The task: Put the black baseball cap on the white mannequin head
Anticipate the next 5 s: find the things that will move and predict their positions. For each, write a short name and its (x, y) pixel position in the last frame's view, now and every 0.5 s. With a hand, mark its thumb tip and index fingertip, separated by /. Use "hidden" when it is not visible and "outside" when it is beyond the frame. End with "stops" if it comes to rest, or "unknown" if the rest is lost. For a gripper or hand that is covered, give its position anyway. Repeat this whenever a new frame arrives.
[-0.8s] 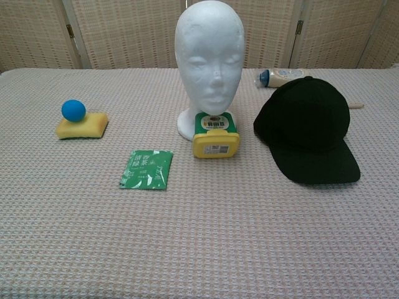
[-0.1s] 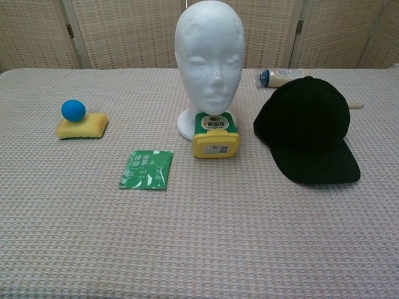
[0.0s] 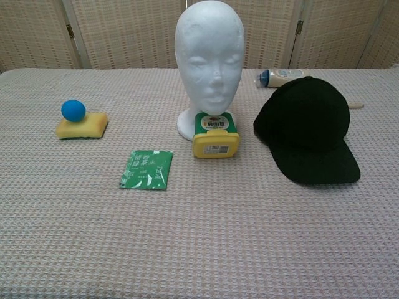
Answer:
black baseball cap: (307, 130) (307, 130) (307, 130) (307, 130) (306, 130) (303, 126) (303, 106) (334, 80) (332, 29) hidden (240, 1)
right robot hand: outside outside (370, 196)/(350, 132) (345, 196)/(335, 140) (331, 187)/(324, 135) (323, 176)/(318, 134) (332, 138)/(334, 110) outside outside outside outside

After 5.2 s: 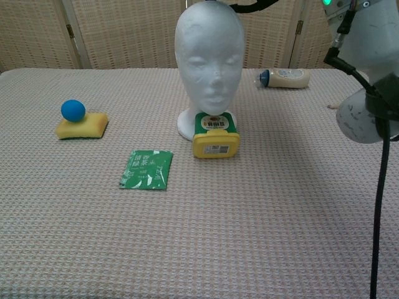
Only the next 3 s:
black baseball cap: (240, 1) (204, 2) (201, 6) (196, 11) (201, 24) (199, 35) (209, 47)
right robot hand: outside outside outside (219, 7)/(209, 0) (218, 32)/(204, 7) (234, 57)/(212, 18) (253, 66)/(218, 1)

